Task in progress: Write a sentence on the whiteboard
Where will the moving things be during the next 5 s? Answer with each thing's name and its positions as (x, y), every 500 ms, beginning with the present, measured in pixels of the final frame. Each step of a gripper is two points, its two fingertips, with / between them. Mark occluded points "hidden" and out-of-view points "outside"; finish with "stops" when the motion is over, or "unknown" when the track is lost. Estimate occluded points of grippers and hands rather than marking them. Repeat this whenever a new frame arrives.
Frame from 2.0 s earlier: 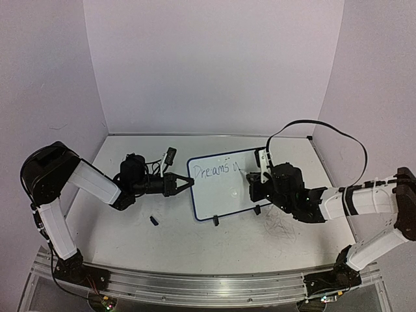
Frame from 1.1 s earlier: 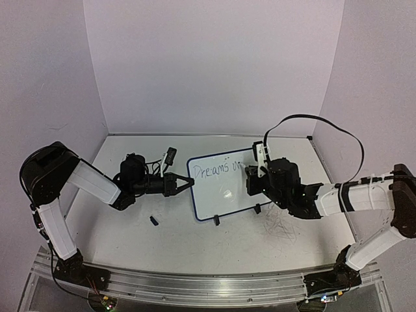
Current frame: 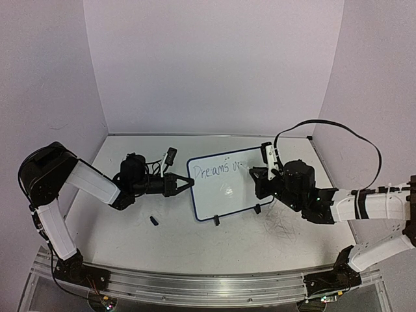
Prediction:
white marker pen: (251, 171) (251, 171) (251, 172) (250, 171) (250, 171) (250, 172) (252, 173) (253, 170) (254, 166) stops
right gripper: (249, 172)/(252, 168) (249, 172)/(252, 169) (249, 173)/(252, 169) (248, 172)/(251, 169) (248, 172)/(250, 168) (248, 173)/(251, 169) (251, 174)/(254, 171) (252, 171)/(255, 168) (253, 167)/(255, 163) stops

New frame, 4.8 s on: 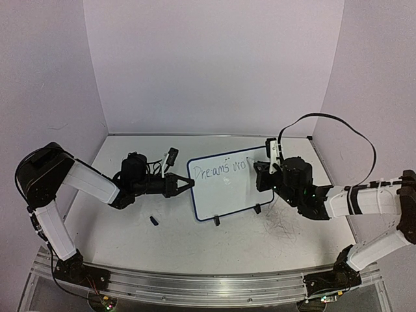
white marker pen: (255, 164) (254, 167) (255, 169) (256, 172) (256, 173) (257, 169) (260, 165) (261, 167) (260, 167) (260, 164) (258, 163)
right gripper: (254, 165)/(256, 162) (252, 168)/(255, 164) (253, 169)/(255, 166) (254, 173)/(256, 169) (254, 173)/(257, 170) (255, 170)/(258, 167) (258, 166)/(261, 162) (259, 168)/(262, 165) (259, 168)/(261, 164) (258, 165)/(261, 162) (257, 163)/(260, 160)

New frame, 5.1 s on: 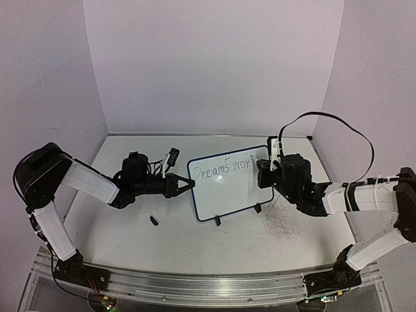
white marker pen: (258, 162) (259, 167) (259, 170) (261, 168) (258, 167) (259, 166) (262, 163) (263, 161) (262, 162) (263, 169) (263, 170)
right gripper: (257, 163)/(259, 160) (257, 167)/(259, 164) (257, 171)/(260, 168) (260, 169)/(262, 166) (257, 168)/(260, 165) (257, 167)/(260, 164) (260, 163)/(262, 160) (261, 162)/(263, 158) (260, 162)/(263, 159) (261, 170)/(264, 167) (261, 170)/(264, 167)

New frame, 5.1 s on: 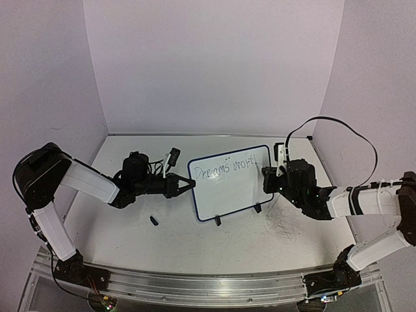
white marker pen: (263, 170) (264, 167) (265, 166) (267, 168) (268, 166) (253, 181) (231, 183) (223, 186) (220, 189) (220, 190) (217, 190)
right gripper: (261, 170)/(264, 167) (262, 168)/(265, 165) (263, 167)/(266, 163) (265, 168)/(268, 165) (267, 167)/(269, 163) (251, 181)/(254, 178) (230, 184)/(232, 180) (222, 187)/(225, 183) (219, 190)/(222, 186) (219, 192)/(221, 187) (216, 191)/(218, 187)

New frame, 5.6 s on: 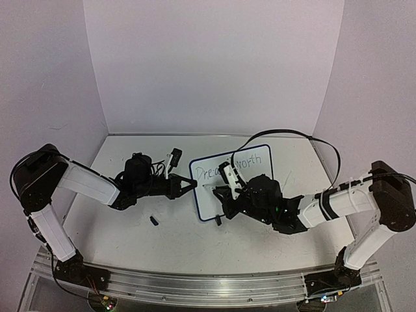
white marker pen: (214, 190) (214, 194) (213, 198) (212, 202) (211, 199) (211, 196) (211, 193) (213, 191) (215, 190) (216, 193) (217, 194)
right gripper: (213, 191)/(215, 187) (212, 195)/(214, 191) (211, 199)/(214, 195) (210, 202)/(213, 198) (210, 199)/(212, 195) (209, 196)/(211, 192) (209, 194)/(211, 190) (211, 192)/(214, 188) (213, 191)/(216, 187) (214, 193)/(216, 189) (215, 195)/(218, 191)

